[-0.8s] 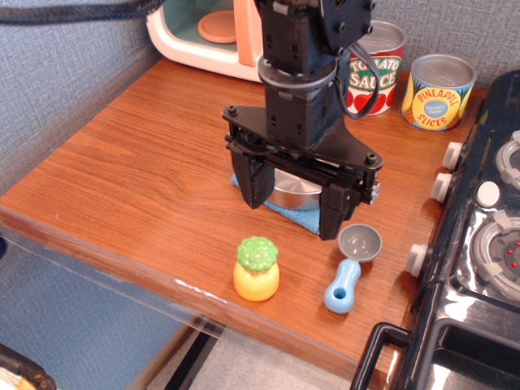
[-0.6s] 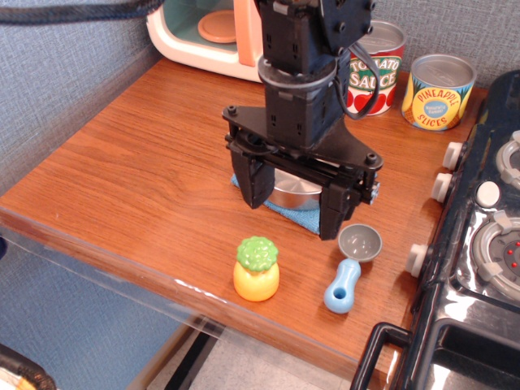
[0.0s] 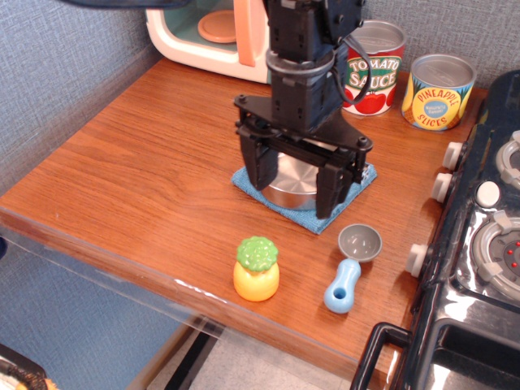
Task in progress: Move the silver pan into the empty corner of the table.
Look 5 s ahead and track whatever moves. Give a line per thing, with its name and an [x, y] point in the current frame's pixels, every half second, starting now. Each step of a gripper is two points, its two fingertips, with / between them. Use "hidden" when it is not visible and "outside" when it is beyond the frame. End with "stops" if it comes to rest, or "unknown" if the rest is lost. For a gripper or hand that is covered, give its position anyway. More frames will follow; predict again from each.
silver pan: [293, 168] [293, 168] [290, 171] [279, 177] [281, 165] [229, 144] [132, 186] [108, 192] [95, 192] [103, 186] [108, 196]
black robot gripper: [261, 188]/[323, 217] [281, 189]/[329, 222] [297, 193]/[329, 222] [306, 202]/[319, 217] [309, 177]/[321, 187] [267, 152]/[278, 160] [173, 187]/[187, 194] [146, 191]/[160, 197] [132, 189]/[147, 195] [139, 184]/[152, 190] [145, 194]/[158, 200]

